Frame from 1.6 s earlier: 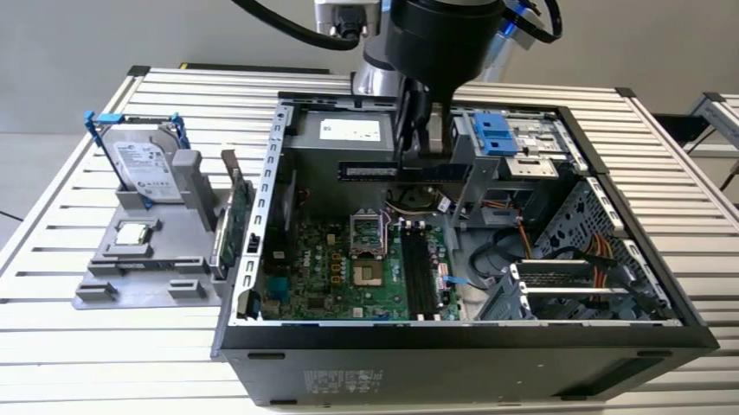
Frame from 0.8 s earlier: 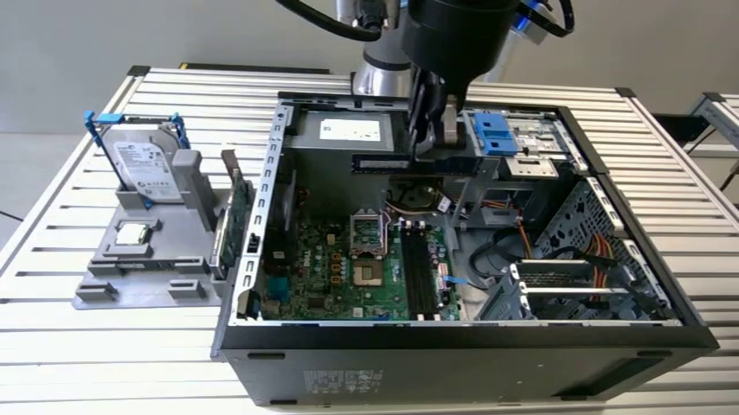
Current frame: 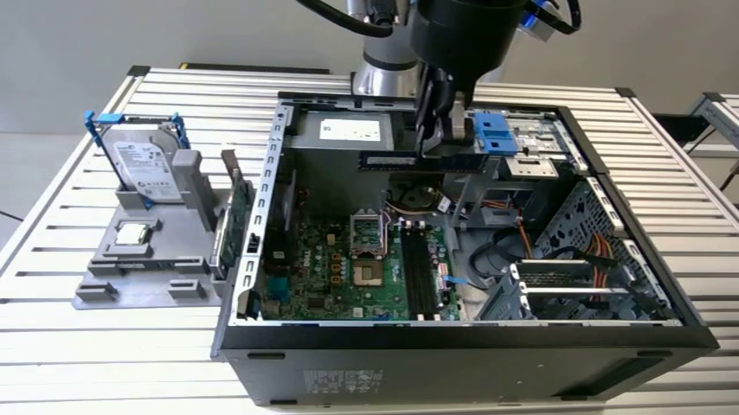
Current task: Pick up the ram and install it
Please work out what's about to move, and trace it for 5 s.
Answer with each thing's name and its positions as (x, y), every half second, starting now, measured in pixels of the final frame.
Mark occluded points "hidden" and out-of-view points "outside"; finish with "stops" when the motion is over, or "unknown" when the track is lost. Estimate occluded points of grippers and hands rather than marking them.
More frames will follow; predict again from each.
RAM stick: (423, 163) (426, 161) (430, 159) (431, 158) (432, 157) stops

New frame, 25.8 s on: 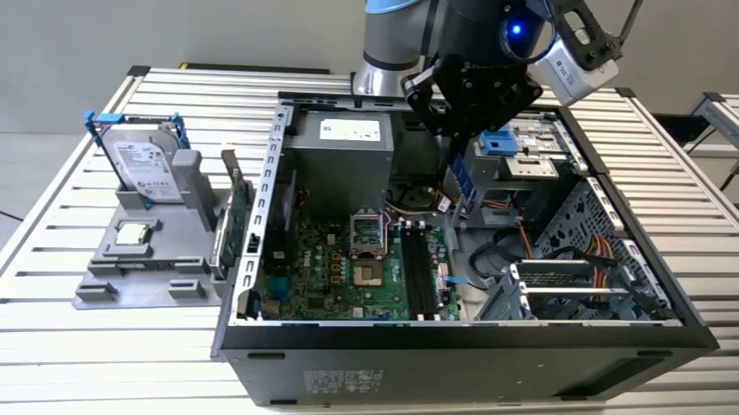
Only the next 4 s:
RAM stick: (450, 156) (451, 156) (451, 156) (451, 156) (453, 156) (457, 156) (462, 156) stops

